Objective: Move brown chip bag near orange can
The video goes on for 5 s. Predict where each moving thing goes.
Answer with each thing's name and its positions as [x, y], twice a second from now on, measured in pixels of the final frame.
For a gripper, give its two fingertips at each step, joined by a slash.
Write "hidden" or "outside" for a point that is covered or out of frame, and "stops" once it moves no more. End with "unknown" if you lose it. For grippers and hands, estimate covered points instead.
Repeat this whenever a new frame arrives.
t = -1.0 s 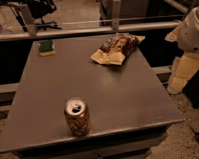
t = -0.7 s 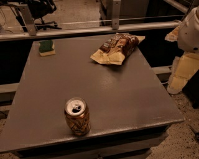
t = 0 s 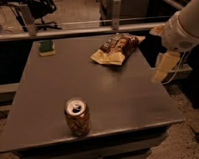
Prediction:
brown chip bag: [117, 49] [117, 49] [117, 47] [116, 45] [117, 43] [121, 46] [124, 50] [118, 59] [109, 69] [97, 80] [91, 85]
robot gripper with yellow fingers: [155, 81]/[150, 32] [137, 69]/[133, 25] [127, 63]/[122, 26] [119, 61]/[114, 31] [115, 57]/[112, 38] [115, 51]/[113, 40] [116, 45]/[115, 39] [106, 52]/[106, 46] [93, 61]/[95, 54] [78, 70]/[80, 64] [70, 77]/[72, 70]

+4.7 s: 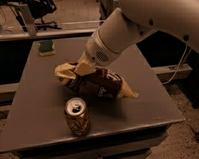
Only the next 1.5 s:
brown chip bag: [94, 82] [89, 87] [85, 94] [85, 94]
robot gripper with yellow fingers: [75, 72]/[77, 66] [68, 79]/[70, 72] [63, 91]/[71, 65] [74, 85]/[86, 49]

